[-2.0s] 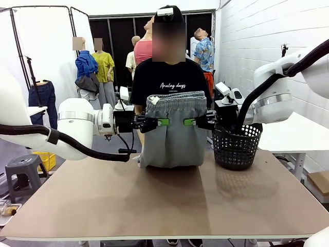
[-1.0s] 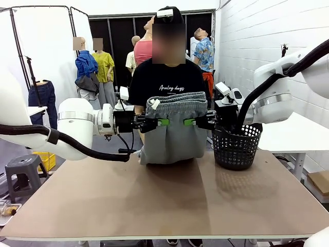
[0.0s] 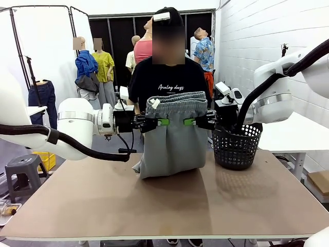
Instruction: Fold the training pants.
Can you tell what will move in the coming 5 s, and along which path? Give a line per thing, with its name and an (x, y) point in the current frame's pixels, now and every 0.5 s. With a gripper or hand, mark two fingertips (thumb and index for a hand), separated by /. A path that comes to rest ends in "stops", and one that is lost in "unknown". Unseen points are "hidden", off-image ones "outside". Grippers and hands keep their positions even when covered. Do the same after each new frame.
grey training pants: (173, 135) (174, 135) (174, 135) (174, 135) (174, 136) (174, 136) (175, 135) (175, 135) (175, 139) (175, 144) (175, 144)
hand on the left: (154, 125)/(159, 130) (152, 96)/(157, 102) (152, 96)/(148, 106) (156, 96)/(154, 101) (159, 96)/(160, 96) (159, 95)/(162, 94) (153, 91)/(158, 93) (147, 88)/(152, 93) (147, 93)/(151, 99) (147, 98)/(151, 104) (158, 95)/(165, 91)
hand on the right: (192, 121)/(187, 126) (183, 93)/(181, 101) (187, 96)/(183, 103) (190, 97)/(186, 103) (193, 99)/(189, 104) (196, 97)/(191, 101) (198, 92)/(193, 95) (198, 88)/(194, 92) (196, 94)/(194, 100) (195, 100)/(193, 107) (194, 103)/(193, 111)

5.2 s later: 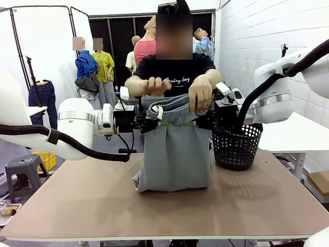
hand on the left: (162, 94)/(170, 85) (178, 98)/(185, 94) (180, 101)/(188, 104) (181, 102)/(186, 108) (181, 101)/(186, 108) (181, 101)/(186, 108) (182, 102)/(187, 108) (182, 102)/(187, 108) (182, 103)/(186, 109) stops
hand on the right: (194, 103)/(192, 113) (191, 97)/(194, 106) (190, 94)/(193, 103) (204, 87)/(208, 88) (219, 94)/(224, 92) outside outside outside (209, 142)/(211, 150) stops
robot's left gripper: (169, 121)/(169, 121) (169, 121)/(169, 121) (169, 121)/(169, 121) (169, 121)/(169, 121) (169, 121)/(169, 121) (169, 121)/(169, 121) (169, 121)/(169, 121) (169, 121)/(169, 121) (169, 125)/(169, 120) (166, 132)/(165, 121) (164, 133)/(164, 122)
robot's right gripper: (184, 122)/(184, 122) (184, 122)/(184, 122) (184, 121)/(184, 122) (184, 121)/(184, 122) (184, 121)/(184, 122) (184, 122)/(184, 122) (184, 122)/(184, 122) (184, 121)/(184, 122) (185, 119)/(187, 126) (187, 117)/(191, 128) (187, 118)/(192, 127)

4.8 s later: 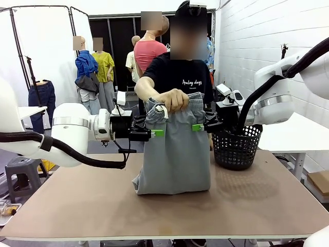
robot's left gripper: (164, 133)/(164, 121) (162, 134)/(161, 123) (158, 131)/(154, 121) (156, 129)/(149, 119) (156, 129)/(149, 119) (158, 130)/(151, 119) (159, 132)/(154, 121) (162, 133)/(157, 123) (166, 133)/(163, 123) (171, 135)/(167, 125) (174, 132)/(170, 124)
robot's right gripper: (187, 118)/(192, 128) (190, 119)/(195, 128) (198, 121)/(201, 130) (202, 119)/(200, 128) (200, 120)/(199, 129) (201, 120)/(202, 128) (199, 125)/(204, 134) (196, 127)/(201, 136) (191, 127)/(196, 135) (187, 126)/(191, 133) (185, 129)/(188, 134)

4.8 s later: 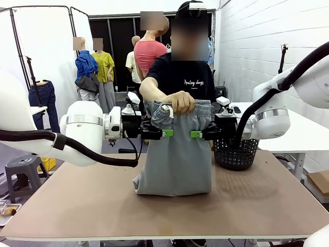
hand on the left: (187, 105)/(190, 112) (187, 105)/(190, 112) (187, 105)/(190, 112) (187, 104)/(192, 111) (191, 101)/(197, 106) (198, 95)/(205, 93) (181, 126)/(188, 131) (163, 145)/(166, 154) (158, 150)/(159, 159) (165, 143)/(168, 151) (176, 132)/(183, 137)
hand on the right: (209, 142)/(211, 150) (209, 142)/(211, 150) (209, 142)/(211, 150) (209, 142)/(211, 150) (209, 142)/(211, 150) (209, 142)/(211, 150) (209, 142)/(211, 150) (209, 142)/(211, 150) (211, 141)/(213, 149) (217, 135)/(221, 142) (227, 126)/(233, 131)
robot's left gripper: (173, 133)/(168, 124) (175, 131)/(172, 126) (174, 129)/(174, 128) stops
robot's right gripper: (186, 127)/(190, 134) (185, 128)/(186, 131) stops

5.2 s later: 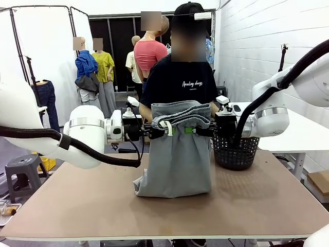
grey training pants: (177, 150) (177, 150) (177, 150) (177, 150) (177, 148) (176, 139) (174, 130) (172, 124) (172, 124) (169, 121) (165, 115)
black plastic basket: (237, 144) (237, 144) (236, 140) (235, 130) (241, 121) (252, 117) (260, 114) (264, 114) stops
hand on the left: (181, 127)/(189, 132) (202, 132)/(213, 138) (215, 130)/(225, 136) (222, 121)/(233, 126) (230, 115)/(243, 118) (247, 108)/(257, 111) (254, 108)/(265, 113) (251, 117)/(259, 123) (225, 143)/(229, 150) (217, 150)/(222, 157) (215, 151)/(219, 158)
hand on the right: (231, 122)/(238, 127) (241, 122)/(248, 128) (243, 119)/(250, 126) (241, 111)/(249, 117) (242, 106)/(251, 111) (246, 104)/(256, 107) (244, 103)/(252, 106) (239, 102)/(242, 107) (213, 110)/(217, 116) (207, 110)/(211, 115) (215, 99)/(219, 103)
robot's left gripper: (175, 130)/(174, 129) (175, 130)/(174, 129) (175, 130)/(174, 129) (175, 130)/(174, 129) (174, 128)/(174, 127) (170, 109)/(170, 109) (171, 89)/(170, 89) (170, 84)/(170, 84) (170, 86)/(170, 86) (163, 86)/(163, 86) (158, 77)/(157, 77)
robot's right gripper: (185, 129)/(185, 130) (185, 129)/(185, 130) (185, 129)/(185, 130) (185, 129)/(185, 130) (184, 127)/(184, 128) (181, 112)/(181, 112) (175, 92)/(176, 92) (174, 88)/(174, 88) (174, 89)/(174, 89) (173, 90)/(174, 89) (169, 80)/(169, 80)

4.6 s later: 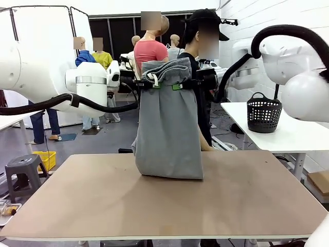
grey training pants: (168, 120) (165, 114) (163, 114) (165, 123) (166, 133) (166, 144) (166, 153) (166, 163) (166, 171) stops
hand on the left: (217, 150)/(222, 157) (215, 151)/(219, 159) (214, 152)/(218, 160) (216, 152)/(219, 160) (218, 152)/(220, 161) (219, 153)/(222, 161) (220, 153)/(222, 162) (221, 154)/(223, 162) (220, 154)/(221, 163) (216, 154)/(217, 163) (212, 154)/(213, 163)
hand on the right: (207, 110)/(211, 115) (216, 96)/(221, 100) (220, 83)/(225, 85) (214, 70)/(219, 68) (211, 61)/(215, 58) (212, 60)/(216, 56) (213, 64)/(219, 61) (213, 68)/(221, 66) (211, 73)/(218, 72) (208, 74)/(214, 74) (206, 74)/(213, 74)
robot's left gripper: (161, 86)/(160, 86) (158, 75)/(158, 75) (161, 85)/(160, 85) (160, 95)/(159, 95) (160, 118)/(159, 118) (158, 127)/(158, 127) (158, 131)/(158, 132) (158, 155)/(158, 156) (160, 159)/(159, 161) (159, 160)/(159, 161) (159, 154)/(158, 155)
robot's right gripper: (172, 88)/(173, 88) (168, 78)/(168, 78) (169, 91)/(169, 91) (171, 99)/(171, 99) (174, 119)/(175, 119) (173, 129)/(174, 128) (174, 132)/(174, 132) (176, 154)/(176, 153) (176, 156)/(176, 155) (173, 158)/(173, 156) (172, 151)/(172, 150)

